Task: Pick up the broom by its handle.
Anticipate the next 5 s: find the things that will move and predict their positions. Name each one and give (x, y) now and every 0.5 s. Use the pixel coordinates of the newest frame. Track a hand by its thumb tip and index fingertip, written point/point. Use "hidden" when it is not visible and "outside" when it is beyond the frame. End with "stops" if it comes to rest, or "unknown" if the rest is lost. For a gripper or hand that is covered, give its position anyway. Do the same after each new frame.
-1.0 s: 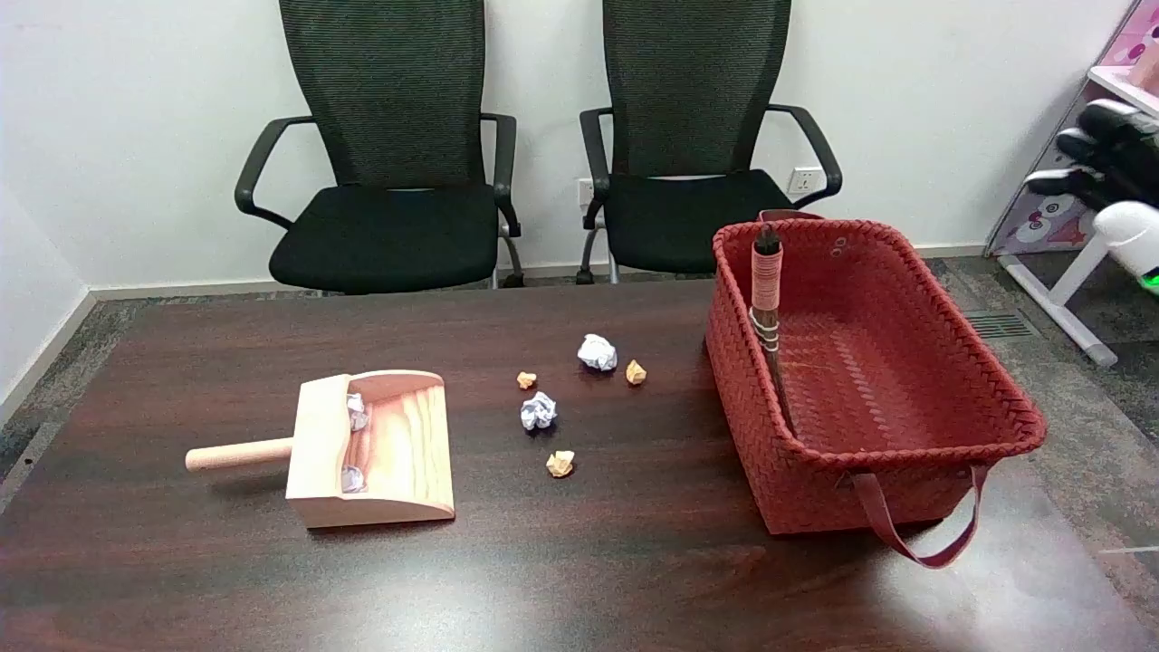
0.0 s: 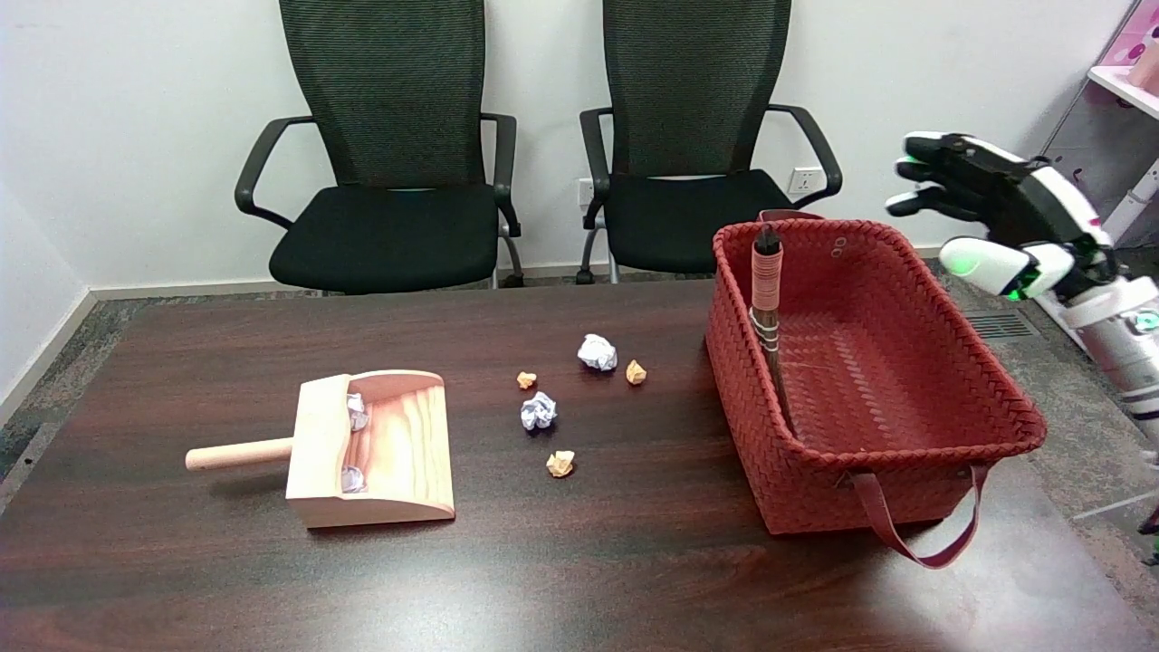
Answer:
small broom with pink handle: (773, 339) (773, 339) (773, 339) (773, 339) (762, 333) (759, 328) (760, 328) (763, 330) (767, 331) (771, 326) (782, 299)
black and white robot hand: (944, 255)/(907, 143) (897, 264)/(844, 141) (858, 275)/(790, 139) (846, 273)/(786, 152) (808, 268)/(750, 159) (768, 260)/(725, 173) (741, 261)/(718, 194) (734, 262)/(731, 221) (728, 261)/(742, 242) (731, 248)/(749, 231) (738, 212)/(760, 196)

